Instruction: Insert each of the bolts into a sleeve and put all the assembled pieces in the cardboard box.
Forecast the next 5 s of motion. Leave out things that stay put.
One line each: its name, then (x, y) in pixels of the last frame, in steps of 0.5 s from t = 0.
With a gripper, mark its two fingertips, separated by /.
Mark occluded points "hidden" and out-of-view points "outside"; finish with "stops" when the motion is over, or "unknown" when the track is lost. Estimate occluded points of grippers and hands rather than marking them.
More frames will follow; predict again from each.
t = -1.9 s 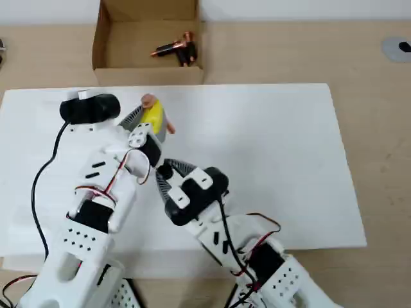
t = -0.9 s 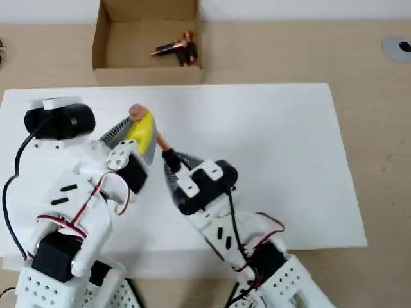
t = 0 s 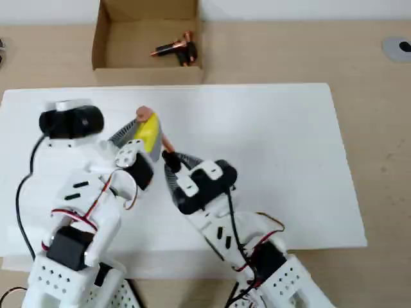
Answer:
copper bolt: (157, 132) (151, 132) (158, 138) (166, 146) (171, 157) (174, 161) (176, 167) (183, 167) (191, 151) (184, 114) hidden
black sleeve: (171, 161) (171, 161) (173, 160) (175, 159) (174, 161) (174, 162) (175, 166) (182, 165) (190, 149) (183, 112) hidden
left gripper: (142, 118)/(154, 115) (137, 119)/(149, 116) (144, 126)/(156, 123) (153, 135)/(165, 134) (158, 146)/(170, 146) (161, 150)/(173, 150) (157, 161)/(181, 158) (140, 169)/(173, 164) (108, 167)/(132, 159) (87, 163)/(101, 151) (90, 168)/(104, 158)
right gripper: (165, 165)/(177, 153) (165, 165)/(177, 153) (167, 165)/(178, 152) (168, 165)/(180, 152) (168, 166)/(180, 154) (168, 165)/(180, 154) (169, 167)/(180, 156) (174, 165)/(186, 154) (181, 150)/(194, 138) (176, 114)/(189, 103) (152, 53)/(165, 45)

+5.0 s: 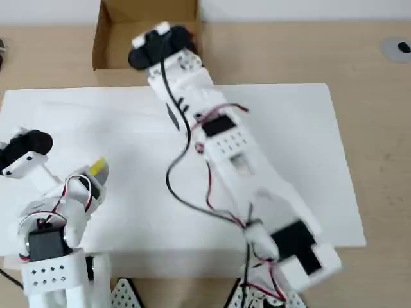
left gripper: (90, 168)/(104, 158) (91, 170)/(105, 161) (91, 171)/(105, 161) (91, 171)/(105, 161) (91, 171)/(105, 161) (91, 171)/(105, 161) (83, 180)/(88, 177) (82, 180)/(87, 179) (83, 181)/(87, 180) (89, 195)/(94, 193) (95, 198)/(100, 196)
right gripper: (152, 53)/(165, 45) (152, 39)/(165, 32) (161, 35)/(174, 30) (163, 40)/(176, 35) (162, 38)/(182, 33) (168, 34)/(191, 28) (184, 38)/(204, 31) (211, 22)/(225, 12) (246, 121)/(256, 114) (252, 166)/(263, 163) (249, 170)/(260, 167)

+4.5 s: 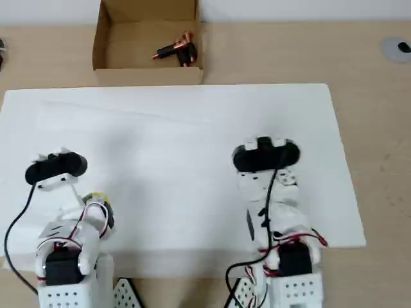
left gripper: (89, 195)/(94, 193) (95, 198)/(100, 196) (100, 201)/(105, 200) (105, 204)/(110, 202) stops
right gripper: (252, 166)/(263, 163) (249, 170)/(260, 167) (247, 174)/(257, 171) (245, 177)/(255, 175) stops

